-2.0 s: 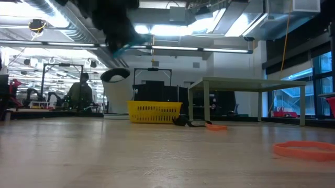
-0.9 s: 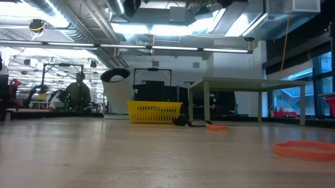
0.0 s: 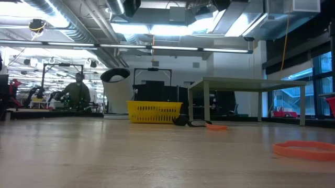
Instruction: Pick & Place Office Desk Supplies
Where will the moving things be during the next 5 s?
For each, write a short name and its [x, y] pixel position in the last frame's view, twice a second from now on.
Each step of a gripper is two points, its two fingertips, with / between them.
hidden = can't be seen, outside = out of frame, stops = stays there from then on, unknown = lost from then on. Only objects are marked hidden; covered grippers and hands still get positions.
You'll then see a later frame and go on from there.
robot's left gripper: outside outside outside [161, 17]/[161, 5] [147, 15]/[146, 4] [142, 13]/[141, 2] [139, 17]/[138, 7] [137, 19]/[136, 9] [125, 18]/[123, 8] outside outside
robot's right gripper: outside outside outside outside outside outside outside outside outside [213, 74]/[217, 77] [201, 104]/[197, 102]

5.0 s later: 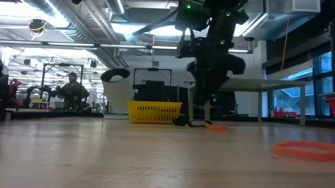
black band: [199, 123] [199, 123] [199, 123] [199, 117] [186, 97] [181, 67] [200, 48] hidden hidden hidden hidden
robot's right gripper: [201, 104]/[197, 102] [195, 114]/[192, 112] [198, 128]/[195, 126] [196, 126]/[196, 126] [190, 103]/[190, 103] [168, 73]/[168, 73] [220, 26]/[220, 26] outside outside outside outside

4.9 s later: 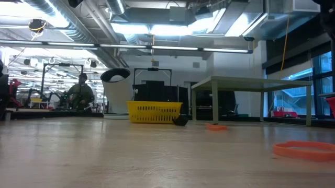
red plastic basket: [333, 109] [331, 112] [330, 115] [326, 118] stops
robot's right gripper: outside outside outside [334, 118]/outside outside outside outside outside outside outside outside

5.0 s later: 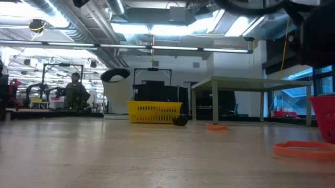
orange rubber band: [307, 150] [307, 150] [307, 150] [307, 150] [307, 150] [307, 150] [307, 150] [307, 150] [307, 150] [303, 149] [272, 91]
robot's right gripper: outside outside outside outside outside outside [284, 20]/[278, 39] [289, 100]/[272, 103] [293, 150]/[278, 145] [285, 149]/[285, 149] [271, 88]/[271, 88]

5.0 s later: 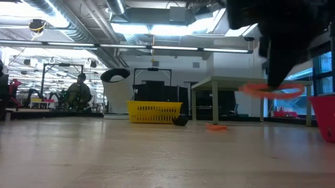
orange rubber band: [272, 91] [320, 43] hidden hidden hidden hidden hidden hidden hidden hidden hidden
robot's right gripper: [271, 88]/[271, 88] [334, 32]/[334, 32] outside outside outside outside [257, 48]/[269, 58] [207, 90]/[219, 94] [218, 110]/[229, 112] [217, 116]/[227, 117] [217, 132]/[226, 133]

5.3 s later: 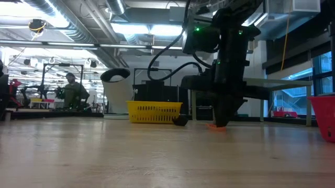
orange rubber band: [216, 127] [215, 120] [262, 85] [313, 48] hidden hidden hidden hidden hidden hidden hidden
robot's right gripper: [223, 134]/[224, 134] [221, 115]/[221, 115] [242, 77]/[242, 77] [312, 31]/[312, 31] outside outside outside outside [261, 31]/[263, 44] [176, 72]/[180, 77] [171, 104]/[176, 104]

